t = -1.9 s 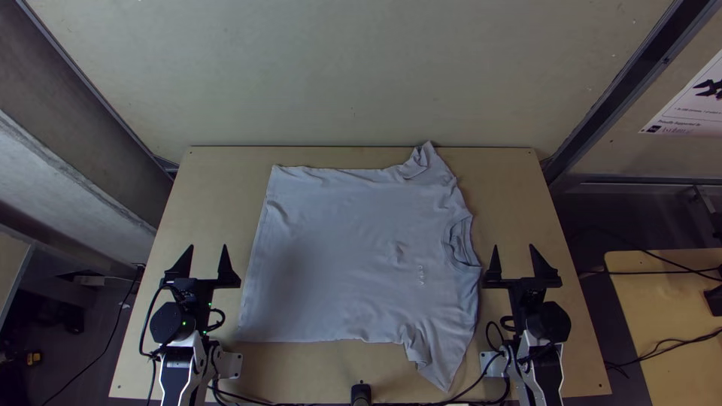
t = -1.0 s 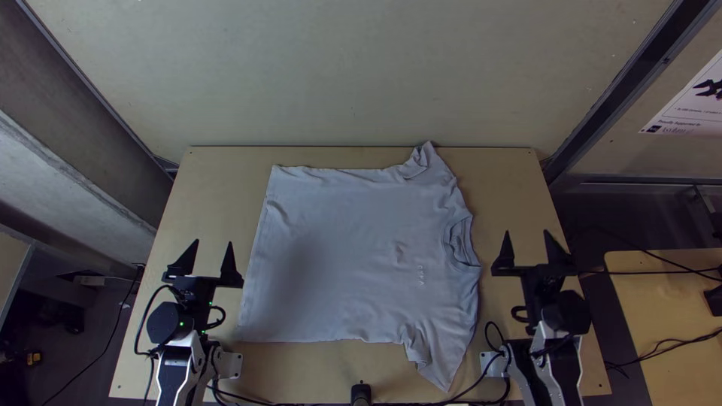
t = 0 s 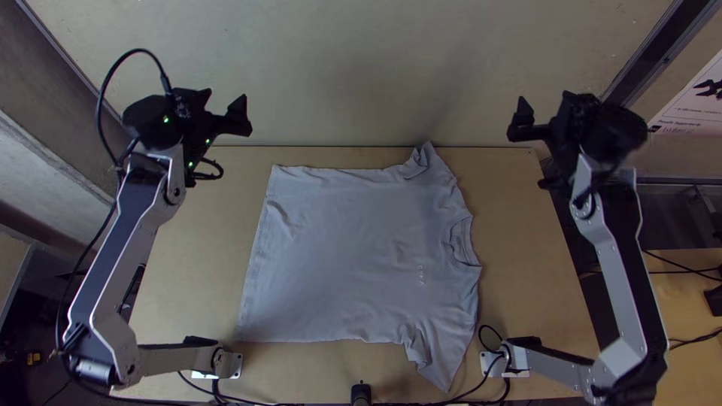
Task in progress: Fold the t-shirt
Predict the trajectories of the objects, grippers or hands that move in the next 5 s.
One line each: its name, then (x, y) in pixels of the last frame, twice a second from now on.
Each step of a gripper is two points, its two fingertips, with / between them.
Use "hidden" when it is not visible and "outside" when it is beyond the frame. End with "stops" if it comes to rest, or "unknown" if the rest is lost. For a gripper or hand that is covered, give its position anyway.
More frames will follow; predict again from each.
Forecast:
robot's left gripper: (206, 87)/(247, 93) (238, 115)/(271, 118) (248, 155)/(276, 154) (252, 168)/(279, 167) (256, 170)/(282, 170) (260, 168)/(286, 169) (257, 154)/(284, 154) (257, 155)/(284, 155) (265, 168)/(265, 168) (261, 162)/(261, 162) (260, 187)/(260, 187)
robot's right gripper: (515, 95)/(562, 89) (480, 117)/(516, 115) (456, 138)/(486, 139) (450, 137)/(479, 140) (447, 135)/(475, 139) (435, 152)/(462, 154) (432, 163)/(458, 165) (431, 164)/(456, 166) (439, 167)/(465, 169) (444, 169)/(472, 171) (445, 190)/(474, 190)

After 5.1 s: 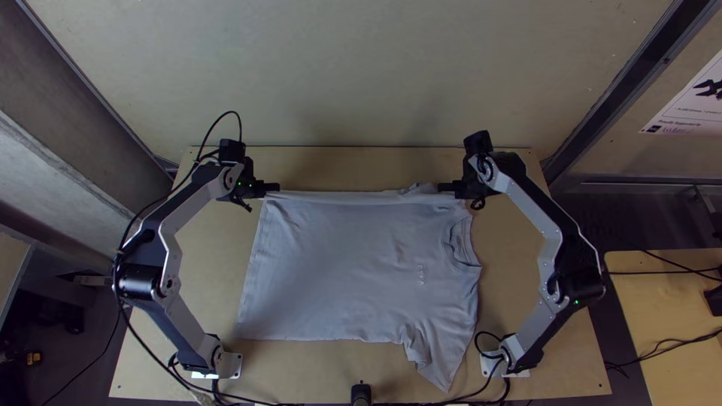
robot's left gripper: (258, 191)/(258, 191) (255, 210)/(255, 210) (237, 228)/(266, 227) (218, 213)/(250, 214) (209, 243)/(242, 252) (205, 294)/(233, 313) (215, 309)/(238, 332) (222, 313)/(243, 337) (230, 322)/(249, 346) (232, 318)/(253, 341) (232, 314)/(253, 336)
robot's right gripper: (445, 195)/(474, 195) (449, 225)/(480, 225) (451, 244)/(482, 244) (469, 238)/(503, 241) (484, 264)/(522, 266) (472, 291)/(509, 289) (462, 315)/(498, 309) (459, 322)/(494, 316) (458, 331)/(492, 325) (455, 348)/(488, 341) (449, 358)/(480, 347)

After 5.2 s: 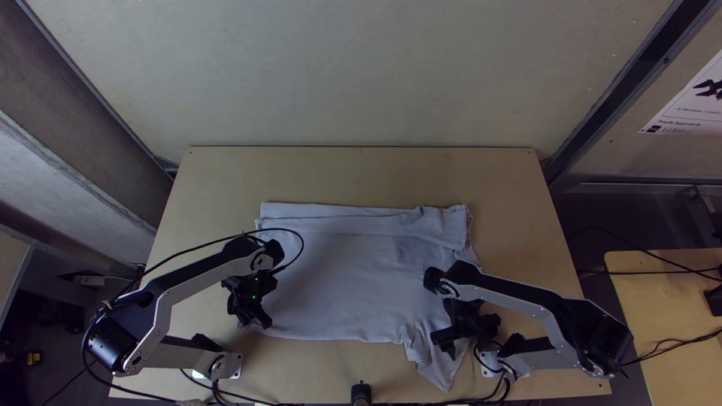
light grey t-shirt: (363, 279) (363, 279) (363, 279) (363, 279) (363, 278) (363, 277) (363, 263) (363, 248) (363, 239) (361, 234) (362, 233)
robot's left gripper: (232, 313)/(253, 335) (232, 311)/(254, 332) (242, 321)/(242, 321) (241, 321)/(241, 321) (240, 320)/(240, 320) (239, 320)/(239, 320) (237, 293)/(237, 293) (239, 252)/(239, 252) (245, 216)/(245, 216) (241, 204)/(262, 215) (246, 202)/(270, 214)
robot's right gripper: (449, 359)/(480, 348) (453, 358)/(484, 345) (453, 345)/(482, 327) (438, 349)/(468, 335) (437, 350)/(466, 336) (442, 346)/(471, 334) (442, 315)/(472, 304) (443, 273)/(473, 265) (443, 244)/(473, 238) (438, 227)/(467, 222) (447, 216)/(475, 211)

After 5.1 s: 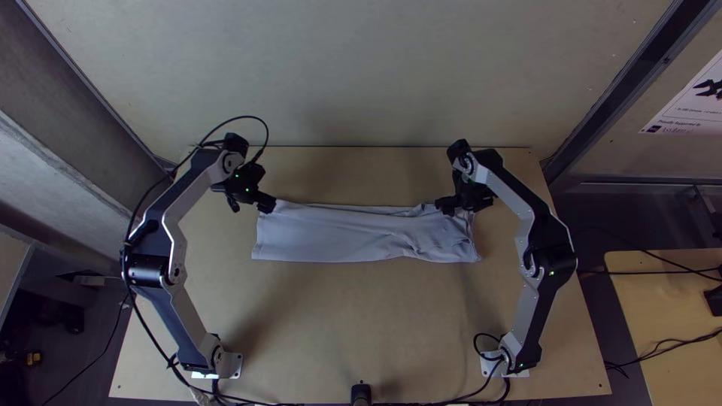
light grey t-shirt: (362, 232) (362, 232) (362, 232) (362, 232) (367, 232) (369, 233) (306, 229) (302, 228) stops
robot's left gripper: (246, 202)/(270, 212) (232, 207)/(254, 207) (239, 228)/(256, 222) (251, 228)/(266, 220) (282, 225)/(300, 222) (280, 228)/(302, 226) (219, 222)/(242, 216) (162, 216)/(190, 212) (184, 196)/(216, 199) (245, 195)/(276, 204) (293, 206)/(322, 218)
robot's right gripper: (449, 216)/(478, 209) (465, 179)/(498, 179) (469, 156)/(502, 160) (472, 156)/(506, 161) (472, 156)/(506, 162) (472, 158)/(506, 165) (479, 160)/(512, 168) (483, 156)/(516, 164) (490, 155)/(523, 165) (495, 163)/(527, 173) (493, 171)/(525, 180)

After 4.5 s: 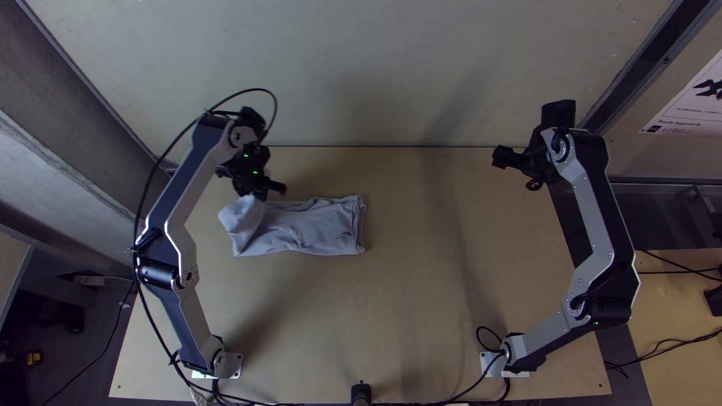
light grey t-shirt: (294, 226) (300, 226) (306, 226) stops
robot's left gripper: (245, 195)/(276, 204) (293, 206)/(322, 218) (326, 204)/(356, 210) (362, 216)/(389, 214) (322, 172)/(352, 172) (220, 122)/(260, 123) (140, 161)/(192, 165) (151, 231)/(199, 231) (180, 249)/(218, 246) stops
robot's right gripper: (495, 163)/(527, 173) (493, 171)/(525, 180) (492, 176)/(523, 186) (492, 173)/(524, 184) (511, 151)/(546, 158) (576, 98)/(629, 103) (592, 160)/(653, 163) (544, 224)/(595, 225) (502, 236)/(542, 235) (489, 245)/(525, 244) (489, 245)/(525, 244)

